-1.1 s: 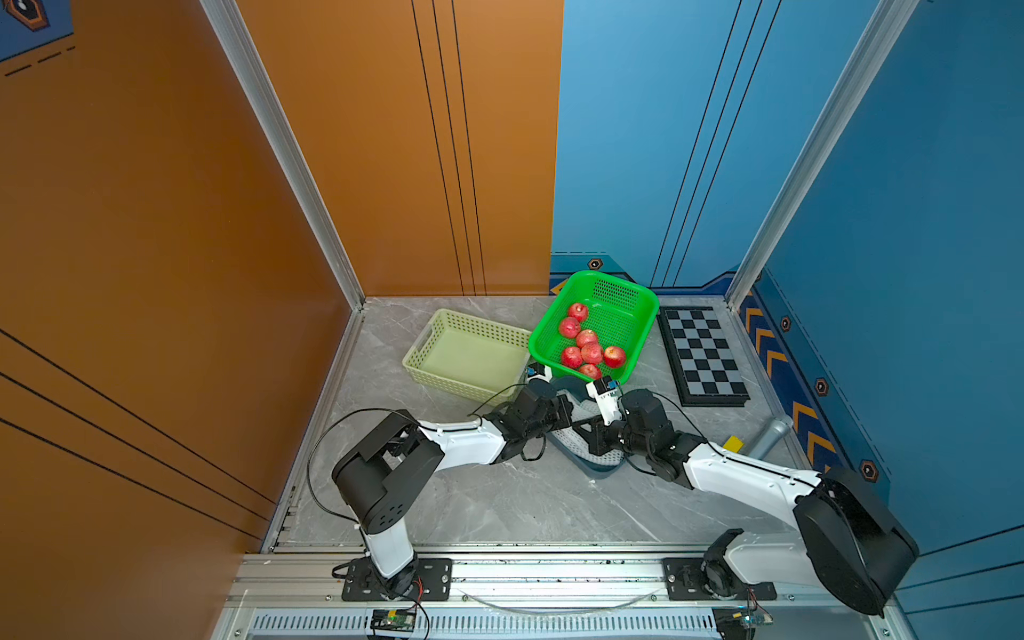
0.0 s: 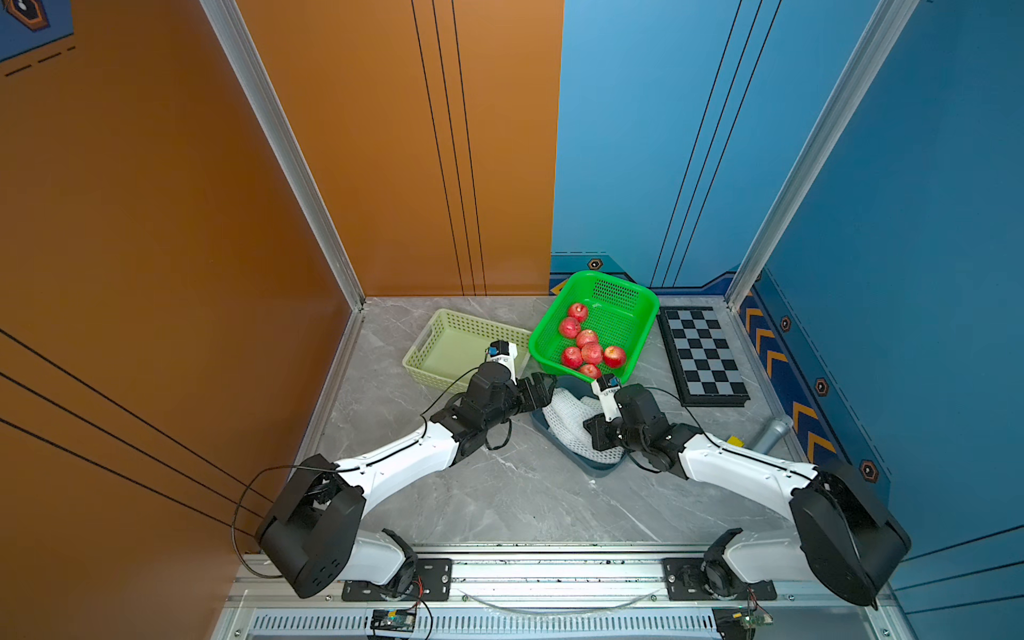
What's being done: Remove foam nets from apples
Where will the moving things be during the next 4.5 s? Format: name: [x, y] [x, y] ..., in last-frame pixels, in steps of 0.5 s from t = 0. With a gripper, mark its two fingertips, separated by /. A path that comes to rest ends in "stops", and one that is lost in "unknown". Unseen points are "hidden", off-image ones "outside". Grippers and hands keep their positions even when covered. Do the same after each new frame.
robot's left gripper: [529, 384]/[556, 378] [515, 390]/[544, 384] [438, 396]/[477, 384] [354, 417]/[395, 394] [346, 426]/[385, 405] [343, 418]/[382, 399] [357, 404]/[396, 389] [366, 398]/[407, 387] [379, 393]/[420, 384] [395, 392]/[434, 388]
robot's right gripper: [584, 425]/[587, 424] [583, 407]/[588, 405] [607, 368]/[641, 364] [650, 353]/[690, 353] [659, 359]/[699, 358] [661, 368]/[701, 368] [658, 383]/[698, 384] stops

